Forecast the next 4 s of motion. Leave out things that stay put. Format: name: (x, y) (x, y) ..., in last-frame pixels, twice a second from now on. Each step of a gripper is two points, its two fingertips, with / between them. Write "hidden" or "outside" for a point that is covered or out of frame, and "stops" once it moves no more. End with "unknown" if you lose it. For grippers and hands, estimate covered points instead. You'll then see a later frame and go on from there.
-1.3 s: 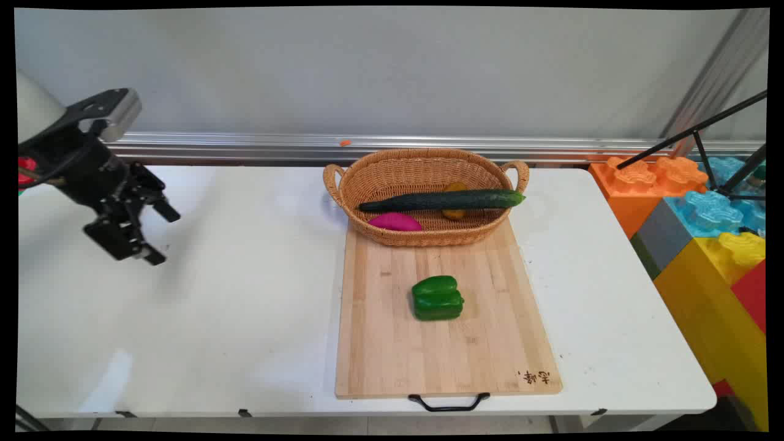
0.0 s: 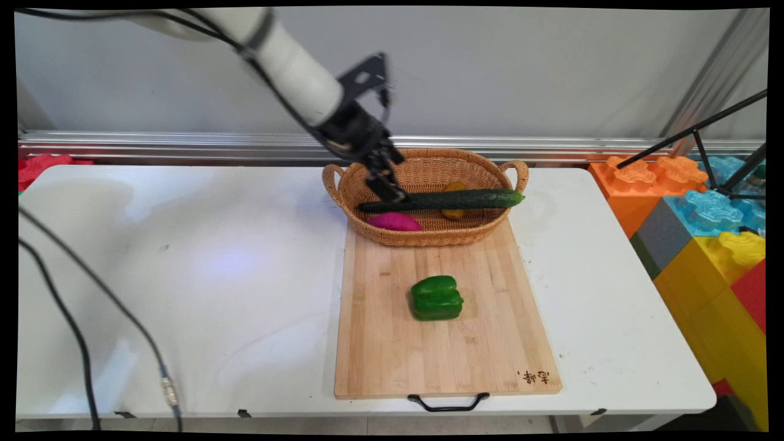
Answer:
long dark green cucumber: (442, 200) (442, 200) (443, 198) (448, 191) (463, 168) (479, 185) (477, 244) (449, 314) (424, 342)
black robot gripper: (399, 200)/(401, 160) (429, 210)/(427, 174) (451, 214)/(448, 184) (455, 203)/(452, 183) (471, 181)/(467, 160) (487, 198)/(483, 176) (485, 258)/(482, 234) (455, 330)/(455, 304) (428, 363)/(435, 329)

